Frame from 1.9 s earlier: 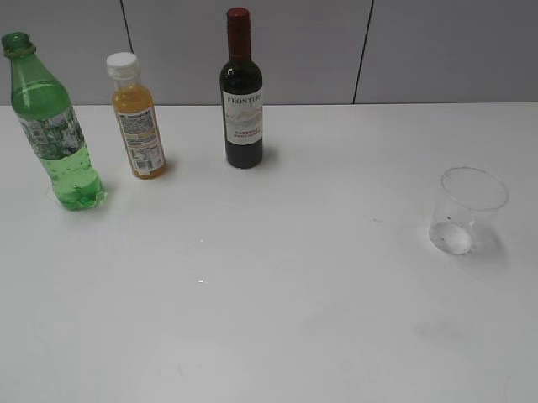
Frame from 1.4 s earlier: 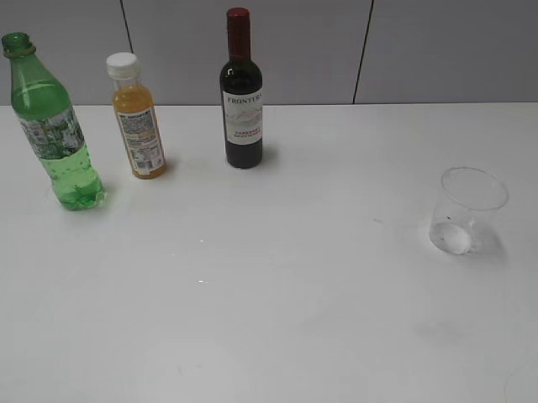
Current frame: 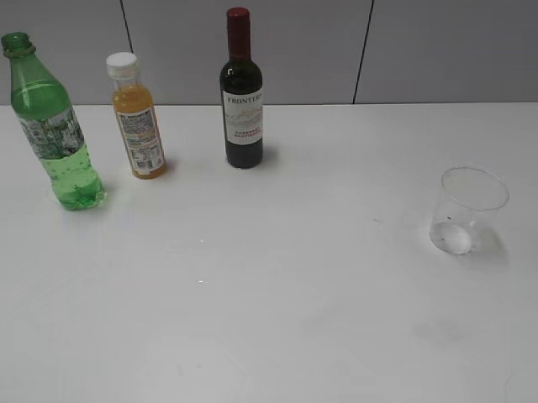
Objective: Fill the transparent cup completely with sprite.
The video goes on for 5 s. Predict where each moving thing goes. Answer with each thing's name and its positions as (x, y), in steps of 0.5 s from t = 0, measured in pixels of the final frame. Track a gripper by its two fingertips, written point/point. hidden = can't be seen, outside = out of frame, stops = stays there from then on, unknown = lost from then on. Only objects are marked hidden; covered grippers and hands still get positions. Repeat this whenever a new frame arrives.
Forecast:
robot's right gripper: outside outside outside (486, 150)/outside (477, 203)/(536, 195) (459, 213)/(516, 208) (460, 231)/(517, 230) (446, 228)/(500, 228) (447, 244)/(500, 249) (439, 218)/(491, 224) (430, 214)/(479, 221)

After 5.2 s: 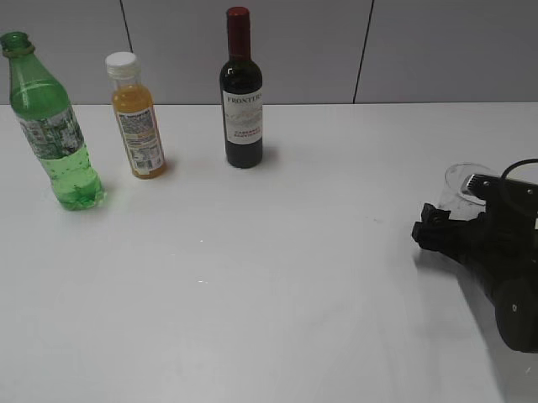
transparent cup: (467, 206) (469, 204) (429, 190) (340, 168) (260, 179) (208, 207) (201, 220) (207, 217) (208, 211) (206, 215) (207, 218)
robot's right gripper: (430, 210)/(479, 217) (435, 210)/(475, 216) (407, 207)/(445, 205) (293, 180)/(317, 157) (237, 199)/(251, 167) (183, 245)/(192, 210) (187, 257)/(197, 220) (190, 256)/(203, 215) (193, 241)/(205, 208) (194, 261)/(205, 218) (219, 266)/(230, 224)

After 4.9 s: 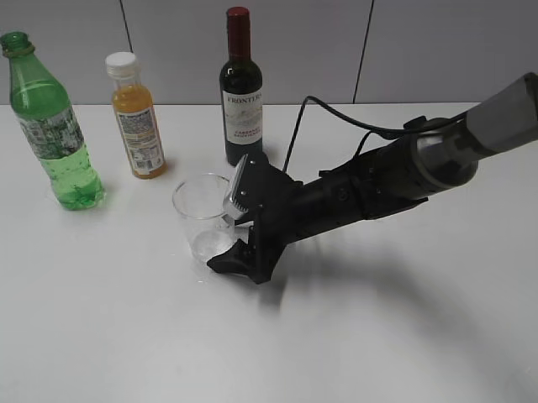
robot's right gripper: (212, 265)/(223, 223) (256, 257)/(267, 213) (350, 149)/(377, 107) (499, 61)/outside outside outside outside outside outside outside outside

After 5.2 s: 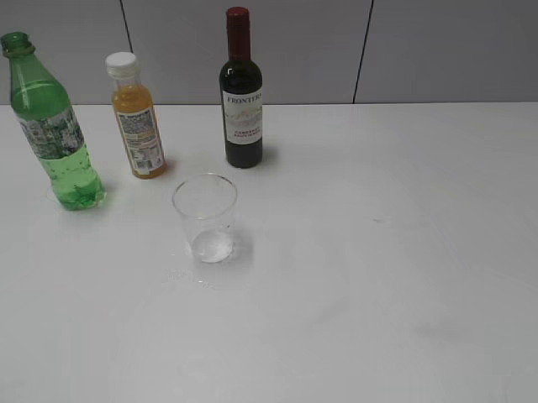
green Sprite bottle: (54, 129) (54, 129) (54, 129) (54, 129) (54, 129) (54, 129) (54, 129) (54, 129) (54, 129) (50, 128) (32, 138)
robot's left gripper: outside outside outside outside outside/(47, 137) (12, 153)/(62, 157) (26, 168)/(74, 173) (41, 156)/(87, 160) (54, 139)/(98, 144) (61, 134)/(96, 139) (30, 155)/(63, 155)

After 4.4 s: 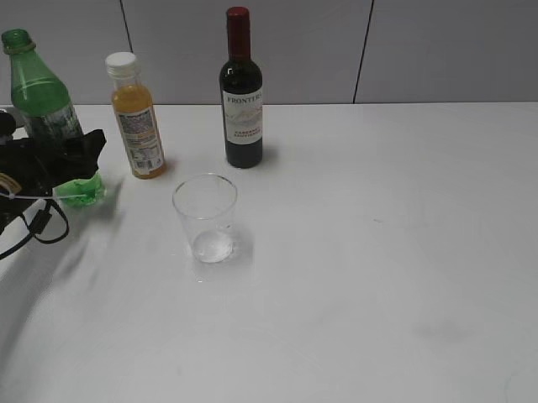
green Sprite bottle: (54, 126) (36, 136) (27, 144) (64, 141) (67, 151) (75, 153) (80, 156) (84, 157) stops
robot's left gripper: (59, 134)/(99, 139) (37, 148)/(69, 148) (25, 145)/(63, 151) (56, 144)/(95, 161) (46, 134)/(82, 157) (58, 125)/(86, 153) (61, 126)/(84, 156) (62, 125)/(81, 157) (58, 126)/(73, 158) (54, 127)/(67, 159) (54, 126)/(66, 159)

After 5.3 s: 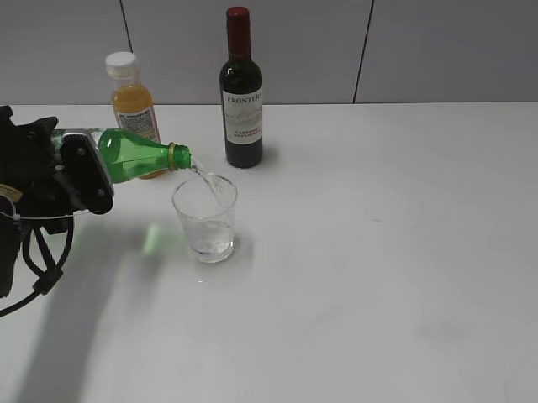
green Sprite bottle: (85, 157) (85, 156) (85, 156) (85, 156) (85, 155) (86, 154) (85, 153) (82, 153) (68, 144) (36, 117) (16, 102)
robot's left gripper: (53, 125)/(65, 158) (53, 125)/(65, 157) (53, 124)/(64, 157) (53, 124)/(64, 157) (53, 123)/(63, 156) (53, 122)/(63, 155) (53, 121)/(63, 153) (51, 121)/(64, 153) (43, 123)/(72, 151) (28, 130)/(69, 137) (8, 118)/(43, 115)

